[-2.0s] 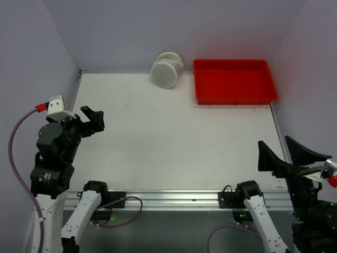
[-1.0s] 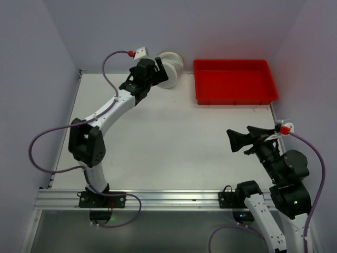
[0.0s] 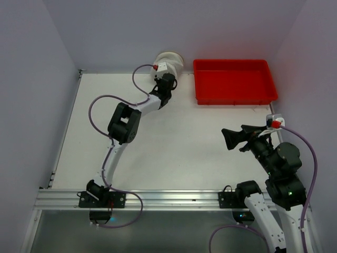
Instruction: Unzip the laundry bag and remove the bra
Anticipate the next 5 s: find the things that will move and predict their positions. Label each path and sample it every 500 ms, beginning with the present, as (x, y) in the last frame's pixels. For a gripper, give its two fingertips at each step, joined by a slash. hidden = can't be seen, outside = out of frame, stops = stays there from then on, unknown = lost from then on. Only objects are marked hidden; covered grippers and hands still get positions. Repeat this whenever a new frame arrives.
white mesh laundry bag: (167, 70) (167, 70) (169, 72) (176, 89) (177, 128) (167, 145) (160, 142) (154, 139) (148, 137) stops
robot's left gripper: (163, 83)/(167, 82) (165, 71)/(180, 67) (166, 75)/(166, 75) (168, 82)/(168, 82) (161, 135)/(161, 135) (151, 147)/(154, 145) (136, 144)/(148, 137) (133, 136)/(147, 131) (123, 129)/(139, 126) (121, 121)/(137, 115) (133, 125)/(142, 119)
robot's right gripper: (223, 128)/(241, 124) (223, 129)/(240, 125) (221, 129)/(239, 125) (218, 129)/(234, 124) (198, 135)/(208, 132) (179, 146)/(189, 144) (162, 150)/(172, 145) (159, 148)/(170, 143) (152, 139)/(162, 132) (165, 144)/(177, 136) (172, 146)/(185, 139)

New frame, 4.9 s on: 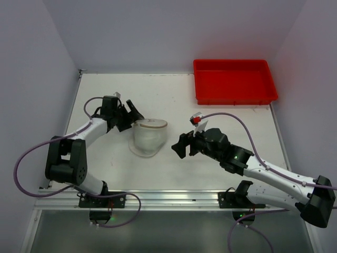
white mesh laundry bag: (148, 137) (142, 137) (147, 144) (147, 144) (148, 143) (150, 140) (153, 142) (155, 144) (152, 139) (151, 135) (152, 135)
robot's left gripper: (131, 125)/(143, 118) (137, 124)/(137, 124) (142, 132)/(142, 132) (139, 134)/(139, 134) (139, 132)/(139, 132) (137, 137)/(140, 131) (133, 142)/(141, 135) (144, 141)/(144, 141) (142, 131)/(142, 131) stops
robot's right gripper: (172, 146)/(185, 139) (170, 146)/(181, 141) (150, 146)/(159, 141) (157, 144)/(171, 145) (155, 139)/(166, 144) (162, 136)/(162, 136) (165, 138)/(165, 138) (165, 137)/(168, 136) (164, 140)/(172, 137) (159, 151)/(165, 149) (158, 151)/(162, 149)

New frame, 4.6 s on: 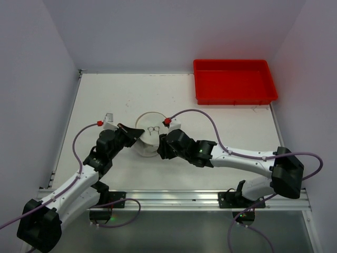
white mesh laundry bag: (151, 134) (153, 135) (155, 137) (159, 136) (162, 134) (161, 133) (162, 131) (164, 129) (164, 127) (165, 127) (166, 133)
robot's left gripper: (143, 130)/(143, 130) (143, 130)/(143, 130) (143, 132)/(143, 132) (147, 128)/(148, 128) (137, 113)/(149, 106) (149, 133)/(154, 129) (150, 129)/(150, 129) (150, 110)/(157, 108) (143, 129)/(153, 124) (153, 130)/(153, 130) (156, 114)/(159, 114)
robot's right gripper: (158, 150)/(164, 148) (157, 150)/(161, 149) (164, 148)/(164, 148) (177, 140)/(177, 140) (159, 139)/(159, 139) (156, 138)/(156, 138) (182, 135)/(182, 135) (165, 140)/(165, 140) (154, 139)/(154, 139) (172, 141)/(172, 141) (168, 144)/(168, 144)

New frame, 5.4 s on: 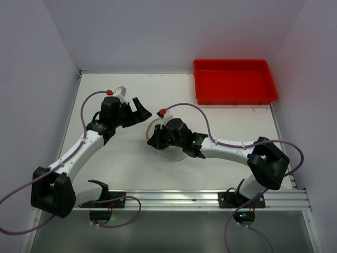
white mesh laundry bag: (167, 140) (168, 137) (167, 131) (163, 133) (160, 134) (159, 134) (160, 135) (161, 135) (165, 136) (167, 136) (171, 144)
robot's left gripper: (137, 119)/(151, 114) (151, 135)/(151, 135) (152, 131)/(152, 131) (144, 132)/(150, 131) (131, 131)/(144, 127) (134, 138)/(142, 134) (136, 138)/(144, 135) (137, 138)/(144, 135) (137, 134)/(145, 130) (144, 131)/(147, 129) (148, 128)/(148, 128)
robot's right gripper: (148, 142)/(148, 142) (150, 143)/(151, 143) (186, 134)/(186, 133) (180, 135)/(190, 132) (172, 128)/(186, 125) (167, 137)/(179, 132) (155, 135)/(163, 126) (154, 140)/(160, 132) (162, 133)/(162, 133) (166, 131)/(166, 131) (195, 144)/(198, 145)

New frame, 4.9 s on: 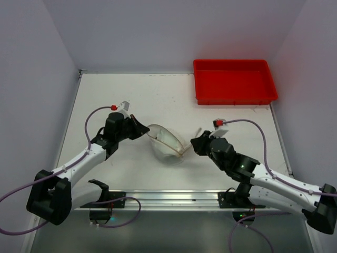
white mesh laundry bag: (171, 144) (172, 143) (170, 144) (171, 145) (172, 145) (169, 154) stops
pale green bra: (167, 141) (162, 131) (159, 130) (159, 133) (160, 135) (159, 132) (195, 77) (212, 79) (210, 87) stops
robot's left gripper: (148, 129)/(148, 129) (149, 118)/(149, 118) (149, 118)/(149, 118) (148, 121)/(148, 121) (146, 124)/(146, 124) (146, 126)/(146, 126) (144, 130)/(144, 130) (145, 133)/(145, 133) (144, 132)/(144, 132) (143, 133)/(143, 133) (141, 133)/(141, 133)
robot's right gripper: (191, 140)/(193, 140) (194, 143)/(203, 142) (160, 136)/(169, 133) (149, 130)/(163, 127) (160, 132)/(160, 132) (163, 124)/(163, 124) (203, 69)/(203, 69) (220, 66)/(220, 66) (208, 76)/(220, 76) (168, 108)/(180, 103) (145, 141)/(157, 134)

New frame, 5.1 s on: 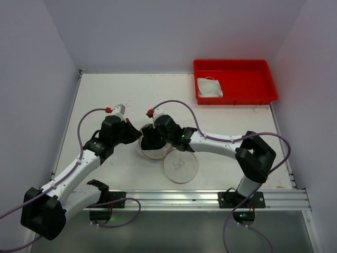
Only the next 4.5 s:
white mesh laundry bag: (167, 153) (168, 155) (170, 157) (172, 155) (174, 153) stops
black bra: (154, 141) (154, 142) (157, 143) (162, 131) (167, 120) (194, 90) (229, 67) (233, 80) (237, 82) (237, 83)
robot's left gripper: (141, 133)/(141, 133) (140, 134)/(140, 134) (139, 134)/(139, 134) (145, 135)/(145, 135) (152, 137)/(152, 137) (149, 139)/(149, 139) (147, 139)/(147, 139) (147, 138)/(147, 138) (147, 138)/(147, 138) (148, 135)/(148, 135)
robot's right gripper: (145, 142)/(158, 134) (147, 149)/(157, 143) (158, 145)/(158, 145) (161, 132)/(161, 132) (164, 120)/(164, 120) (197, 81)/(197, 81) (239, 49)/(239, 49) (236, 74)/(236, 74) (238, 74)/(250, 81) (209, 96)/(224, 103)

